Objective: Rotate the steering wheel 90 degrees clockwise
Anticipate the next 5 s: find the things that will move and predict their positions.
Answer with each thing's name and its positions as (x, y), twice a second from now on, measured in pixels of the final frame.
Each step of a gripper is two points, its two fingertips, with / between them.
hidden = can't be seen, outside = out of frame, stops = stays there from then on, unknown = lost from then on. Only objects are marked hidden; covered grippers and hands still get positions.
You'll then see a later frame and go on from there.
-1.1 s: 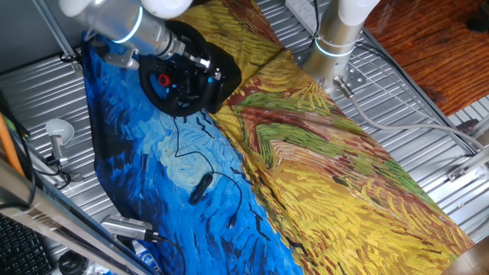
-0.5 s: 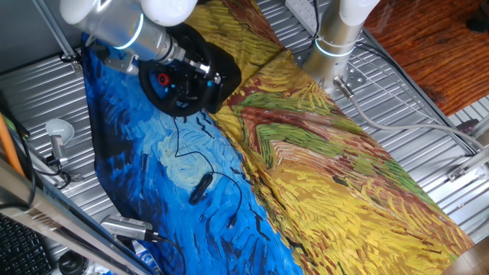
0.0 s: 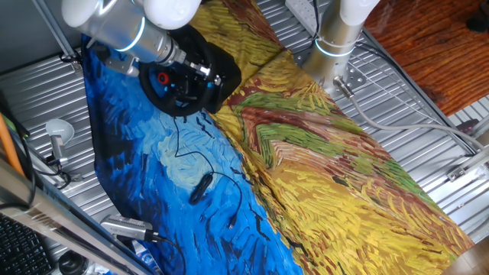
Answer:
gripper: (216, 81)/(210, 79) (215, 84)/(209, 82) (213, 88)/(207, 85) (211, 91)/(206, 88) (210, 93)/(205, 90) (209, 94)/(204, 90) (209, 94)/(204, 91) (209, 94)/(204, 91) (208, 95)/(203, 91) (211, 96)/(199, 88) (212, 94)/(200, 86)

